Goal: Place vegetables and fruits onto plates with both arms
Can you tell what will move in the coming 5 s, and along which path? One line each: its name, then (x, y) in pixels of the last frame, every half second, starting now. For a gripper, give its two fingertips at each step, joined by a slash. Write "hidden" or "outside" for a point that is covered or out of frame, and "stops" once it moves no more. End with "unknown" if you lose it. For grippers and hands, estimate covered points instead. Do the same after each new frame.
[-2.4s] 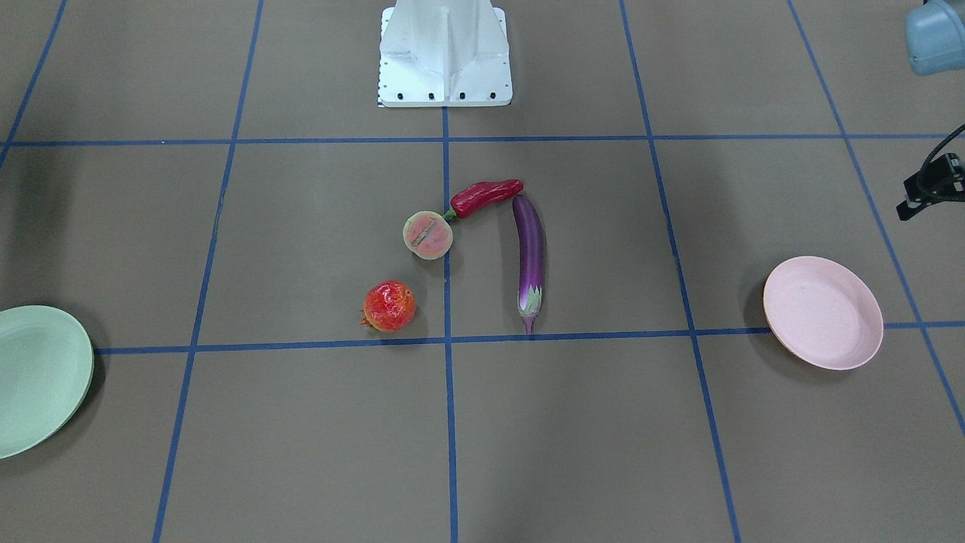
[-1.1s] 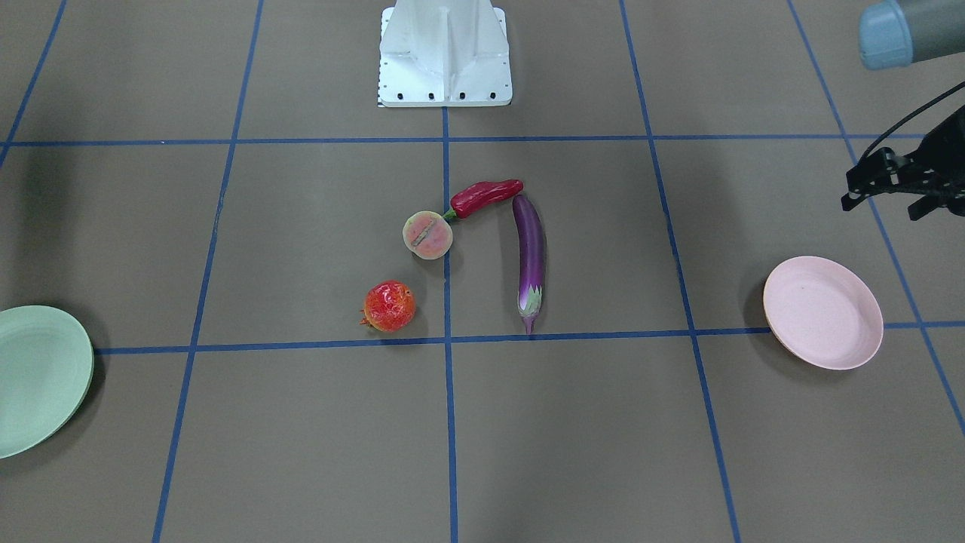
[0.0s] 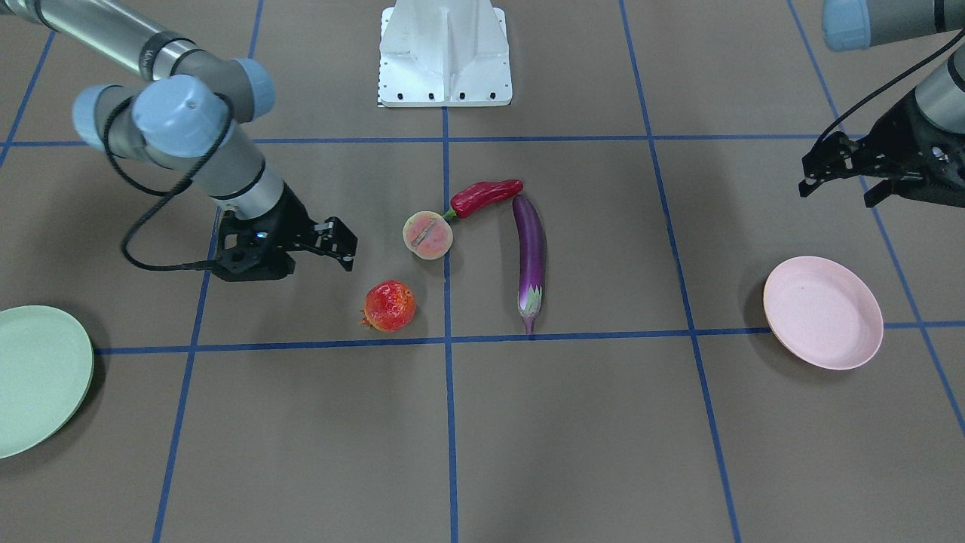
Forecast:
red pomegranate: (389, 306) (388, 307) (387, 307) (380, 310) (311, 332) (243, 354) (160, 371) (21, 360) (6, 336) stops
robot's left gripper: (864, 203)/(803, 193) (863, 203)/(802, 193) (864, 203)/(803, 193) (864, 203)/(803, 193) (865, 203)/(803, 193) (861, 200)/(799, 189) (808, 198)/(748, 188) (679, 216)/(621, 209) (598, 247)/(542, 241) (565, 270)/(515, 263) (555, 265)/(511, 258)
robot's right gripper: (343, 268)/(290, 271) (395, 286)/(342, 282) (404, 300)/(352, 294) (407, 306)/(358, 300) (406, 308)/(362, 302) (354, 341)/(306, 337) (174, 370)/(122, 369) (37, 352)/outside (8, 329)/outside (11, 326)/outside (13, 318)/outside

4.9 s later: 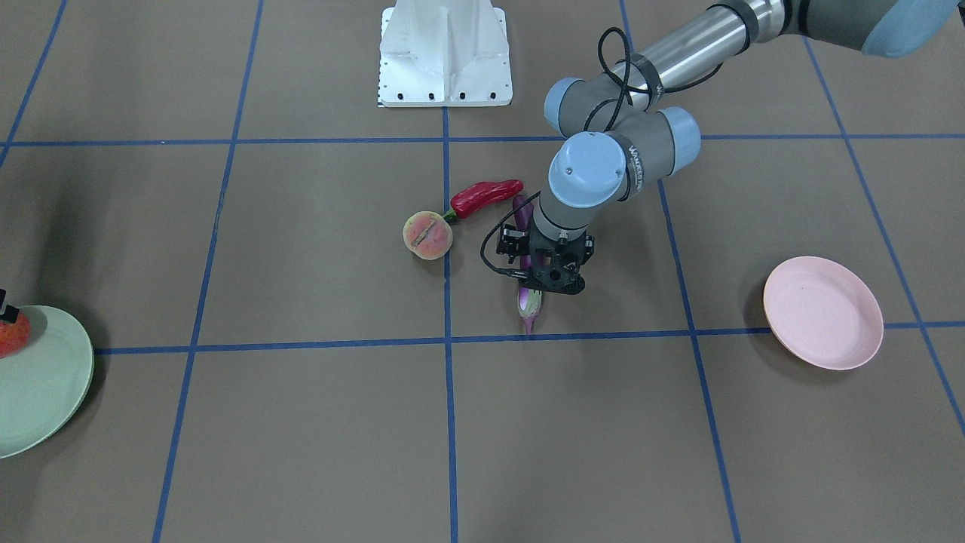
purple eggplant: (529, 261) (531, 262) (590, 280) (691, 310) (747, 324) (803, 338) (849, 350) stops
robot's left gripper: (556, 266)/(511, 259) (546, 263)/(515, 258) (585, 275)/(564, 273) (727, 316)/(705, 318) (843, 349)/(821, 350) (884, 344)/(847, 346) (890, 331)/(836, 330) (885, 311)/(829, 309) (883, 304)/(828, 301) (883, 296)/(828, 294) (874, 292)/(820, 291)
robot's right gripper: (13, 319)/outside (30, 314)/outside (141, 280)/(88, 283) (294, 238)/(244, 235) (335, 225)/(286, 221) (346, 221)/(298, 218) (361, 216)/(313, 213) (405, 220)/(363, 208) (426, 234)/(396, 213) (431, 244)/(405, 222) (438, 246)/(415, 227)

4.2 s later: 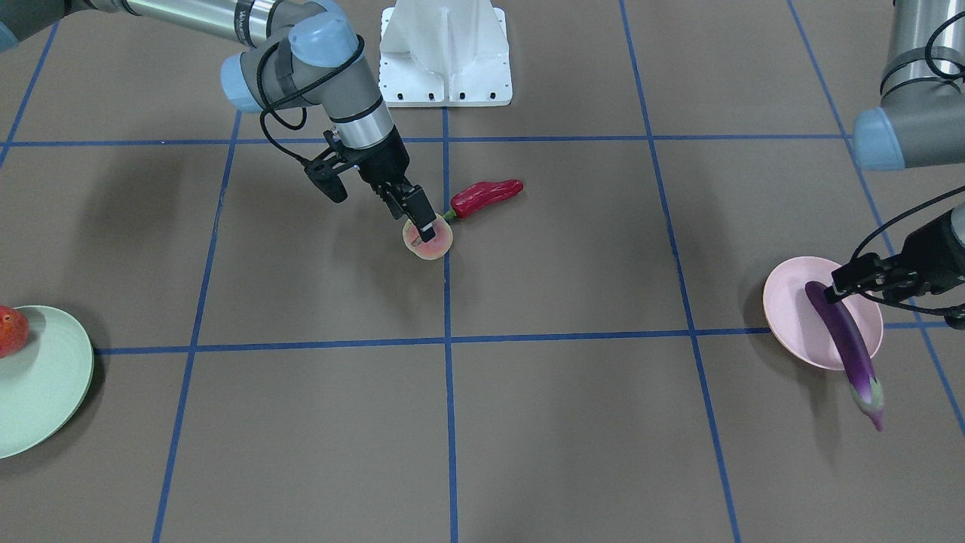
pink peach: (427, 235) (418, 242) (409, 250) (337, 279) (189, 336) (42, 393) (21, 401) (13, 405) (6, 404) stops
robot's left gripper: (883, 301)/(828, 298) (883, 295)/(828, 293) (845, 284)/(792, 286) (661, 240)/(611, 248) (552, 207)/(503, 216) (514, 189)/(462, 198) (502, 178)/(453, 190) (505, 179)/(459, 195) (504, 183)/(454, 183) (501, 184)/(452, 167) (499, 171)/(454, 147)
robot's right gripper: (429, 239)/(401, 218) (432, 246)/(407, 224) (437, 246)/(415, 228) (364, 287)/(334, 268) (192, 358)/(150, 342) (40, 404)/outside (0, 398)/outside (3, 392)/outside (8, 388)/outside outside outside

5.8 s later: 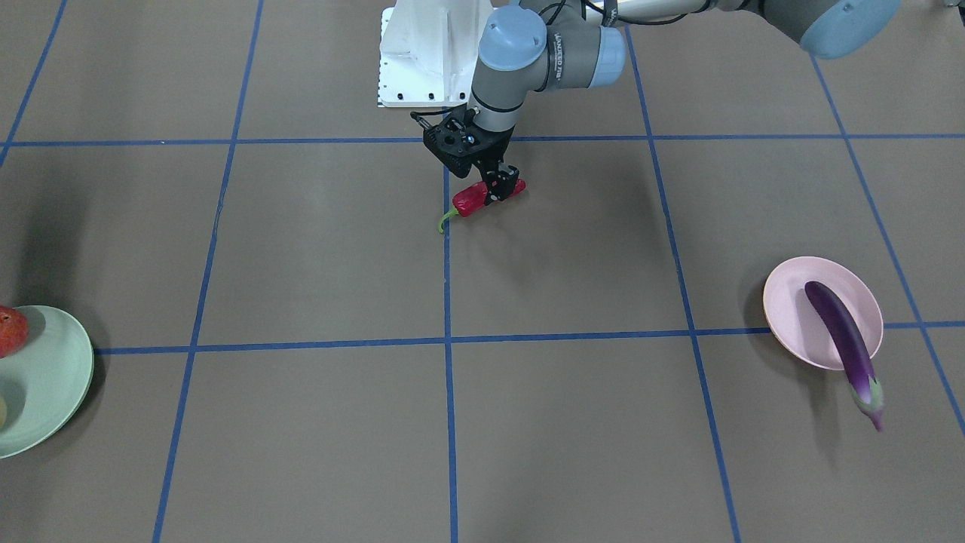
red chili pepper: (484, 198) (484, 198) (484, 198) (484, 198) (480, 197) (552, 230) (659, 277) (723, 287) (788, 298) (832, 308) (819, 313)
robot's left gripper: (486, 202)/(454, 171) (496, 219)/(464, 187) (496, 221)/(464, 189) (490, 212)/(460, 181) (481, 205)/(466, 189) (526, 235)/(509, 225) (684, 279)/(661, 275) (795, 302)/(773, 302) (836, 309)/(814, 311) (847, 313)/(811, 316) (868, 316)/(810, 319)
robot's right gripper: outside outside outside outside outside outside (4, 254)/outside (24, 246)/outside (47, 238)/outside stops

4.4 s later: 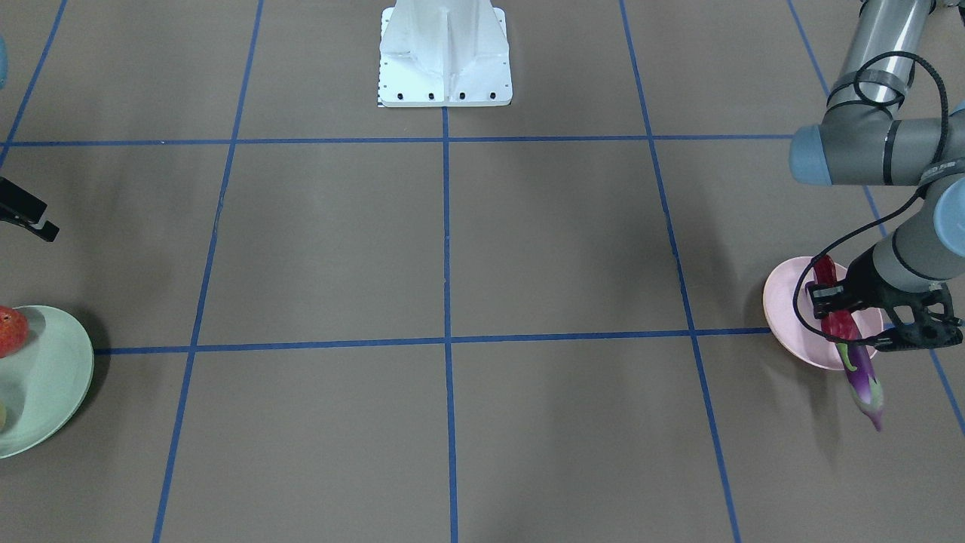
red chili pepper: (835, 306) (822, 311) (809, 317) (798, 321) stops
robot's left gripper: (840, 312)/(815, 314) (864, 316)/(806, 320) (904, 305)/(845, 306) outside/(933, 248) outside outside outside outside outside outside outside
robot's right gripper: (51, 237)/outside (52, 237)/outside (30, 237)/outside outside outside outside outside outside outside outside outside

